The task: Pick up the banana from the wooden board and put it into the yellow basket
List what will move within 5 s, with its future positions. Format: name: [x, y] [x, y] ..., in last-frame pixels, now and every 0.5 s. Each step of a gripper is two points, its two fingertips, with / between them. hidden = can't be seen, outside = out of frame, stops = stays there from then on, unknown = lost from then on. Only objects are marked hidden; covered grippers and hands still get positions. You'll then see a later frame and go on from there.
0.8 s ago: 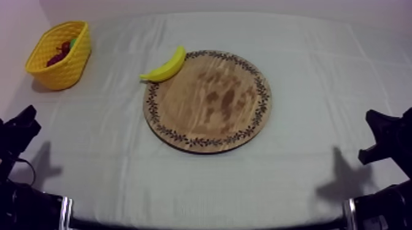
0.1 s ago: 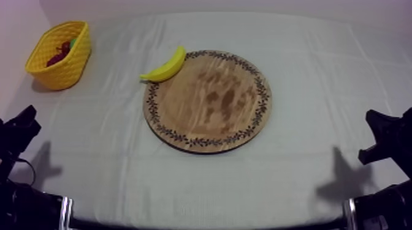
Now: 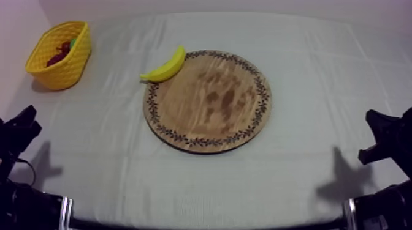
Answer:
robot's left gripper: [33, 110]/[33, 110] [32, 110]/[32, 110] [31, 110]/[32, 110] [22, 72]/[22, 72] [33, 25]/[34, 25] [90, 8]/[91, 8] [129, 8]/[141, 14] [137, 23]/[166, 36] [149, 56]/[174, 70] [157, 66]/[177, 80] [161, 68]/[171, 73]

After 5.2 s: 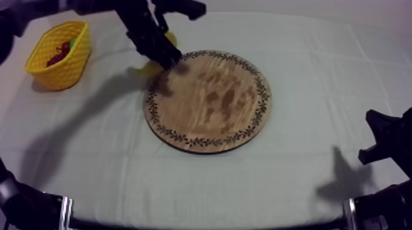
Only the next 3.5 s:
yellow banana: [157, 59] [83, 21] hidden hidden hidden hidden hidden hidden
robot's left gripper: [154, 61]/[164, 66] [83, 13]/[94, 15] [32, 12]/[42, 12] [23, 24]/[45, 22] [7, 14]/[27, 9] [1, 23]/[4, 22] [12, 69]/[12, 69] [41, 112]/[41, 112]

